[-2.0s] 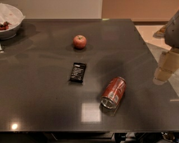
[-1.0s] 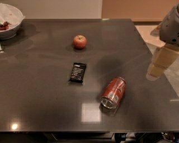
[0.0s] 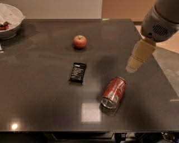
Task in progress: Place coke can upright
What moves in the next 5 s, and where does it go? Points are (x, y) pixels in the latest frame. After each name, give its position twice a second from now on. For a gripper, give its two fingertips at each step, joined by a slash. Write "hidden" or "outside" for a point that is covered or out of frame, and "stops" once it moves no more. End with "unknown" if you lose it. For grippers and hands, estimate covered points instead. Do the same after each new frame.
robot gripper: (129, 71)/(143, 34) (118, 69)/(140, 36) (109, 68)/(140, 40) (102, 69)/(140, 46) (99, 69)/(140, 48) (98, 68)/(141, 50) (95, 67)/(142, 53) (93, 73)/(142, 66) (92, 76)/(141, 77) (92, 77)/(140, 87) (93, 77)/(139, 92)

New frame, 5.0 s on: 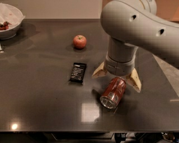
red coke can: (113, 92) (113, 92) (113, 91) (114, 86) (115, 76) (116, 68) (118, 66) (117, 60) (116, 57) stops
robot gripper: (93, 77)/(139, 92) (100, 84)/(129, 94) (104, 85)/(124, 92) (104, 80)/(125, 85) (105, 71)/(125, 71) (105, 64)/(124, 61) (106, 61)/(122, 56) (106, 56)/(118, 50) (106, 52)/(115, 46) (105, 50)/(113, 45) (105, 51)/(113, 45)

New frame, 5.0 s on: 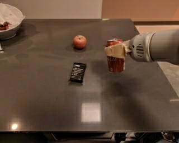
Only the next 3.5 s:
red coke can: (116, 56) (114, 55) (115, 57) (115, 59) (116, 62) (116, 66) (116, 68) (116, 70)
robot gripper: (105, 51)/(113, 45) (105, 50)/(113, 45) (106, 53)/(114, 47) (108, 58)/(115, 49) (108, 62)/(116, 52) (109, 65)/(116, 55) (109, 67)/(117, 57) (108, 69)/(116, 59)

